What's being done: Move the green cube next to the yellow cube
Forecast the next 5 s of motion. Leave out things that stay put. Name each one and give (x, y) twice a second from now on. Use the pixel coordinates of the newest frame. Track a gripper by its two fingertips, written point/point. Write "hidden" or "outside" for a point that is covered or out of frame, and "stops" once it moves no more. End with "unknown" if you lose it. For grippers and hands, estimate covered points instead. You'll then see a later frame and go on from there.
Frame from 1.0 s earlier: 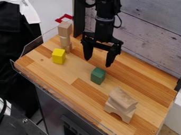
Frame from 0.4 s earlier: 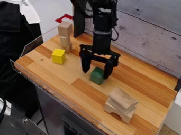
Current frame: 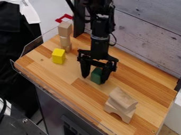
green cube: (98, 76) (97, 73) (86, 56) (81, 56) (76, 55) (73, 57) (74, 61) (74, 61) stops
black robot gripper: (85, 78)/(103, 83) (87, 78)/(101, 82) (77, 63)/(91, 65) (72, 62)/(85, 64) (67, 61)/(80, 63) (64, 63)/(77, 65) (64, 67)/(78, 68) (64, 65)/(79, 67) (63, 64)/(81, 66) (65, 61)/(86, 64) (81, 51)/(102, 59)

